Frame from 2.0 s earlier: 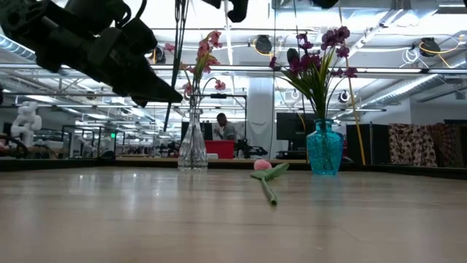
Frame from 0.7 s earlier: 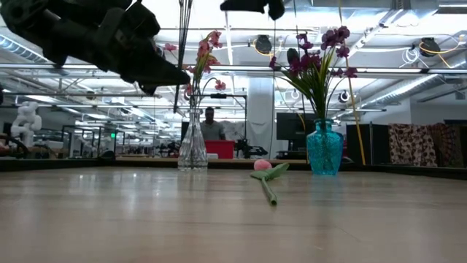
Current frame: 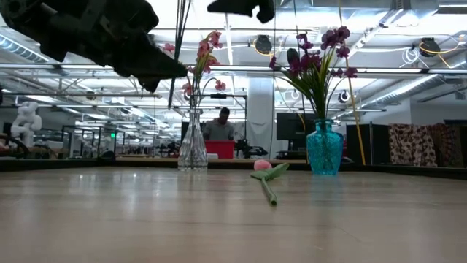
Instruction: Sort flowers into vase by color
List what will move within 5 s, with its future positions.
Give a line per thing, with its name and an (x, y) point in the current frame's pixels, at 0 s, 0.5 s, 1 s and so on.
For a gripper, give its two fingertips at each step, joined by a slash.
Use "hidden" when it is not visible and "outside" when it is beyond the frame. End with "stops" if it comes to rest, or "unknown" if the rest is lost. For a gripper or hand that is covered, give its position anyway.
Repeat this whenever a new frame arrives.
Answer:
tall pink flower bunch: (182, 15) (182, 20) (182, 20) (181, 20) (182, 21) (185, 21) (198, 23) (205, 25) (195, 25) (199, 26) (207, 28)
robot's left gripper: (186, 71)/(185, 69) (182, 80)/(181, 78) (182, 79)/(181, 77) (181, 80)/(180, 79) (181, 80)/(180, 79) (184, 81)/(183, 79) (185, 97)/(184, 94) (178, 108)/(184, 108) (177, 109)/(182, 109) (182, 122)/(187, 121) (188, 125)/(192, 123)
robot's right gripper: outside/(207, 10) outside outside outside outside outside outside outside outside outside outside

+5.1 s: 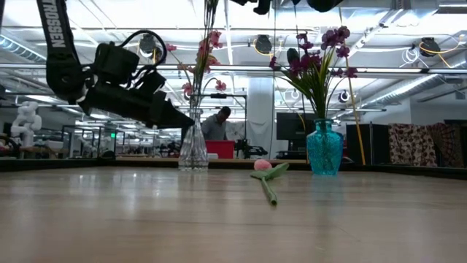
tall pink flower bunch: (209, 28) (209, 31) (210, 35) (210, 38) (208, 44) (204, 53) (201, 60) (198, 67) (197, 65) (197, 62) (195, 61)
robot's left gripper: (190, 125)/(194, 123) (192, 127)/(195, 125) (192, 127)/(195, 125) (192, 127)/(195, 126) (192, 128)/(195, 126) (191, 129)/(195, 128) (191, 130)/(194, 129) (191, 130)/(194, 129) (190, 130)/(193, 128) (182, 114)/(185, 112) (177, 64)/(178, 57)
robot's right gripper: outside outside (212, 8)/(212, 8) (212, 14)/(212, 14) (211, 17)/(211, 17) (206, 29)/(207, 30) (203, 46)/(206, 48) (198, 55)/(208, 61) (204, 44)/(219, 52) (217, 31)/(231, 40) (232, 20)/(245, 29)

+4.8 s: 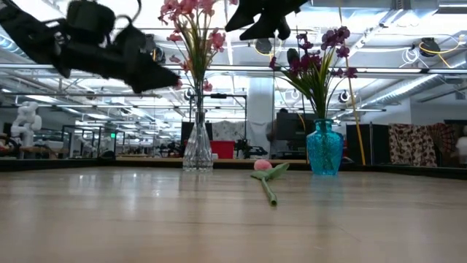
tall pink flower bunch: (195, 61) (196, 61) (197, 61) (200, 65) (200, 66) stops
pink tulip: (267, 178) (267, 178) (267, 178) (267, 178) (267, 178) (267, 178) (267, 178) (267, 178) (267, 178) (277, 180) (277, 161)
robot's left gripper: (178, 85)/(180, 79) (178, 46)/(181, 41) (191, 43)/(196, 41) (201, 49)/(201, 48) (199, 54)/(205, 53) (176, 48)/(191, 48) (153, 63)/(163, 60) (148, 79)/(152, 70) (141, 84)/(139, 69) stops
robot's right gripper: (226, 29)/(240, 38) (253, 1)/(265, 12) outside outside outside/(276, 8) (255, 40)/(275, 51) (255, 59)/(279, 74) (256, 156)/(288, 161) (253, 179)/(282, 182) (266, 183)/(269, 183) (259, 160)/(260, 160)

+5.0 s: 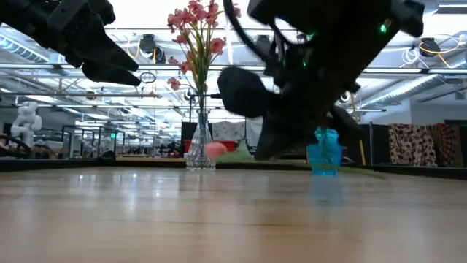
pink tulip: (277, 161) (300, 73) (304, 3) (236, 7) (200, 9) (198, 9) (189, 10) (168, 12) (147, 15) (140, 15) (145, 18)
robot's left gripper: (140, 82)/(137, 67) (145, 69)/(135, 43) (155, 42)/(139, 7) outside outside outside outside outside outside outside (145, 11)/(145, 10)
robot's right gripper: (259, 160)/(260, 160) (224, 58)/(224, 58) outside outside outside outside outside outside outside (176, 39)/(202, 46) (176, 125)/(200, 128)

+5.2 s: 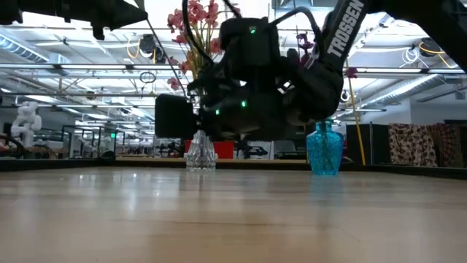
pink tulip: (147, 20) (150, 21) (155, 23) (162, 28) (166, 35) (172, 44) (184, 60) (189, 66) (191, 66) stops
robot's left gripper: (148, 16)/(149, 16) (154, 21)/(155, 21) (154, 16)/(154, 15) (162, 22)/(162, 22) (166, 31)/(166, 31) (171, 35)/(171, 35) (182, 51)/(182, 50) (183, 56)/(184, 55) (174, 48)/(178, 38) (180, 49)/(184, 40) (190, 53)/(192, 51)
robot's right gripper: (180, 128)/(204, 130) (193, 109)/(213, 111) (193, 112)/(212, 113) (191, 117)/(207, 118) (195, 117)/(202, 117) stops

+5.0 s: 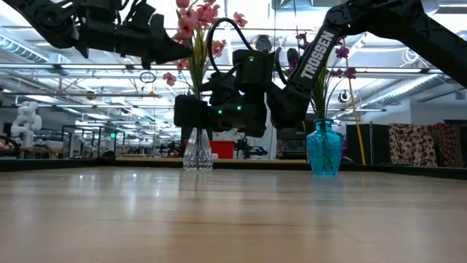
robot's left gripper: (190, 53)/(192, 51) (193, 61)/(194, 60) (192, 67)/(194, 65) (170, 60)/(175, 52) (150, 56)/(152, 46) (149, 60)/(145, 47) (145, 39)/(141, 33) (149, 45)/(149, 44) (145, 57)/(145, 57) (144, 61)/(144, 61) (142, 71)/(142, 71)
robot's right gripper: (195, 118)/(202, 119) (195, 118)/(202, 119) (195, 118)/(202, 119) (194, 118)/(202, 119) (189, 120)/(209, 122) (190, 99)/(215, 96) (210, 61)/(217, 62) (286, 55)/(286, 55) (332, 61)/(332, 61) (341, 78)/(341, 78) (341, 77)/(341, 77)

